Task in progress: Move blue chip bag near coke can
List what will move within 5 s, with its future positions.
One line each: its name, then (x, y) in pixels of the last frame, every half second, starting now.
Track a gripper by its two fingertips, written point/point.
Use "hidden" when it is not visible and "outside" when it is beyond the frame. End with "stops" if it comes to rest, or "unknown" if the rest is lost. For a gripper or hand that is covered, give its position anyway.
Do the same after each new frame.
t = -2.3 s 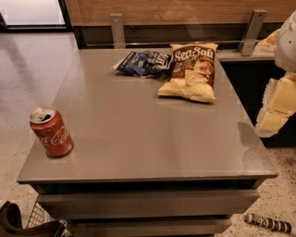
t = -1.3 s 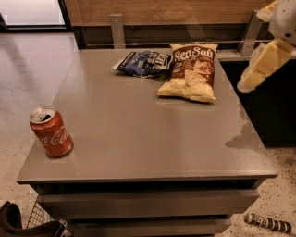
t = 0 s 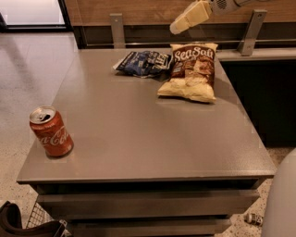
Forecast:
robot gripper: (173, 31)/(190, 8) (166, 37)/(181, 15) (148, 56)/(160, 35) (136, 66)/(149, 45) (131, 71)/(144, 50) (133, 73)/(145, 53) (135, 70)/(142, 57) (135, 69)/(141, 58) stops

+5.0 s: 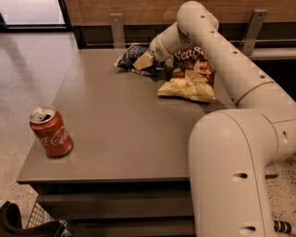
blue chip bag: (140, 60) (140, 60) (140, 60) (140, 60) (140, 59) (140, 55) (142, 48) (146, 43) (147, 53) (135, 71) (111, 93)
robot gripper: (135, 67)/(140, 59) (135, 67)/(140, 59) (135, 66)/(140, 59) (135, 66)/(139, 59) (135, 66)/(139, 58) (135, 61)/(140, 54) (138, 55)/(142, 48) (141, 51)/(145, 44) (142, 62)/(146, 54) (129, 81)/(133, 72) (104, 102)/(108, 93)

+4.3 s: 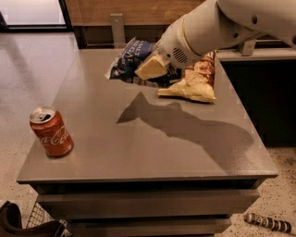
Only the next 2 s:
blue chip bag: (143, 64) (119, 86) (114, 102) (119, 116) (124, 130)
robot gripper: (137, 74)/(141, 66) (112, 95)/(116, 86) (99, 110)/(109, 94) (92, 123)/(109, 97) (85, 136)/(110, 99)

